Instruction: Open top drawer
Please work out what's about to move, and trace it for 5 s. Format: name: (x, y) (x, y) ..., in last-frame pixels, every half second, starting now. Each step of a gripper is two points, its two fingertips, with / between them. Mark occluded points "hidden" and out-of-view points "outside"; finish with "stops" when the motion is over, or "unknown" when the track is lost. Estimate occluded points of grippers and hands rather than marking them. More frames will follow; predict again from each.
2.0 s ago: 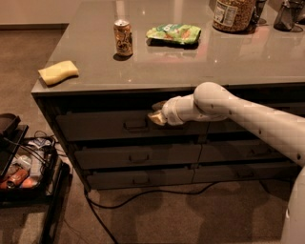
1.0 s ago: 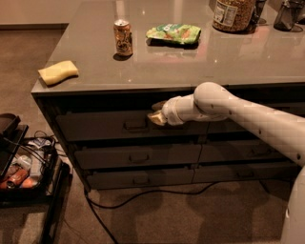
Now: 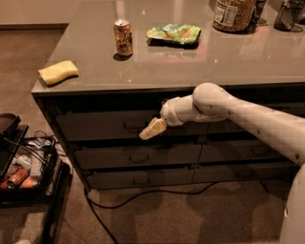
robot gripper: (141, 137)/(158, 102) (137, 137)/(154, 101) (135, 137)/(152, 101) (135, 137)/(152, 101) (136, 136)/(153, 101) (137, 136)/(154, 101) (138, 135)/(155, 102) (138, 136)/(155, 103) (134, 138)/(153, 106) stops

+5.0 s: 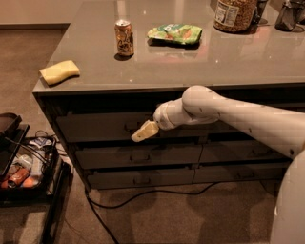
dark gray drawer: (133, 125) (133, 125) (132, 126) (132, 128) (132, 129) (132, 129) (132, 129) (133, 131) (133, 133) (133, 136) (133, 137)
robot gripper: (133, 139)/(152, 107) (133, 138)/(150, 108) (135, 130)/(149, 112) (138, 126)/(146, 115) (137, 127)/(145, 116) (137, 127)/(145, 116) (137, 127)/(145, 116) (135, 136)/(148, 118) (134, 149)/(154, 119) (136, 161)/(162, 127) (137, 164)/(164, 129)

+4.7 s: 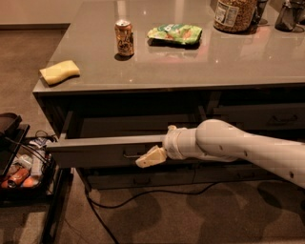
robot gripper: (137, 164)/(164, 129) (136, 164)/(164, 129) (136, 164)/(164, 129) (136, 166)/(164, 131) (135, 167)/(166, 132) (135, 168)/(166, 133) (134, 168)/(166, 134) (134, 169)/(166, 135) (133, 169)/(165, 135) (132, 170)/(165, 135) (131, 173)/(164, 138)

